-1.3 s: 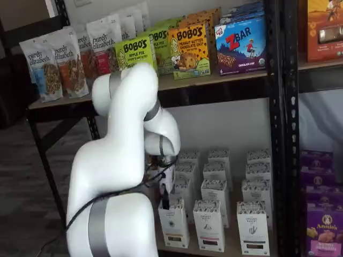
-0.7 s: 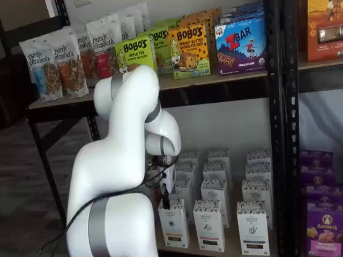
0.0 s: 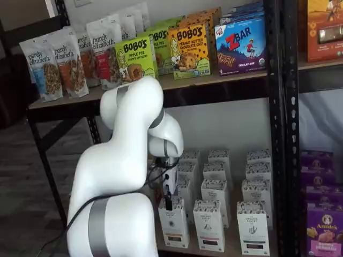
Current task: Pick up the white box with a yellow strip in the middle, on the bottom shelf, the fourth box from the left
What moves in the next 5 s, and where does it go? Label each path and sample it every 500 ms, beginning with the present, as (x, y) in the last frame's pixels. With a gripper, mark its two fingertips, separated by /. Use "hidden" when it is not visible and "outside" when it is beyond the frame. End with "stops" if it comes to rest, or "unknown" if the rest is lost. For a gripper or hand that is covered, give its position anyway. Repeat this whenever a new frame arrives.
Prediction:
white box with yellow strip: (174, 223) (174, 223) (174, 223) (174, 223) (174, 223) (173, 224) (172, 224) (169, 225) (163, 224) (158, 221) (154, 219)
gripper: (169, 204)/(174, 190) (170, 205)/(175, 193) (169, 210)/(174, 197) (168, 212)/(173, 200) (169, 212)/(173, 201) (169, 212)/(171, 203) (169, 212)/(172, 203) (165, 211)/(168, 203) (157, 211)/(161, 203) (150, 209)/(154, 200) (148, 204)/(152, 194)

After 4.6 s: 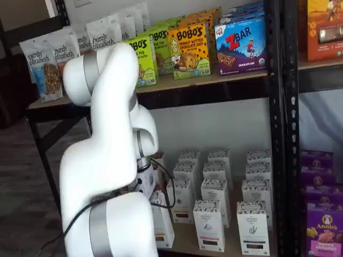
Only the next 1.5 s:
white box with yellow strip: (156, 220) (153, 218) (150, 217) (148, 216)
gripper: (149, 208)/(153, 198) (148, 203)/(152, 194) (143, 203)/(147, 195) (139, 200)/(144, 192)

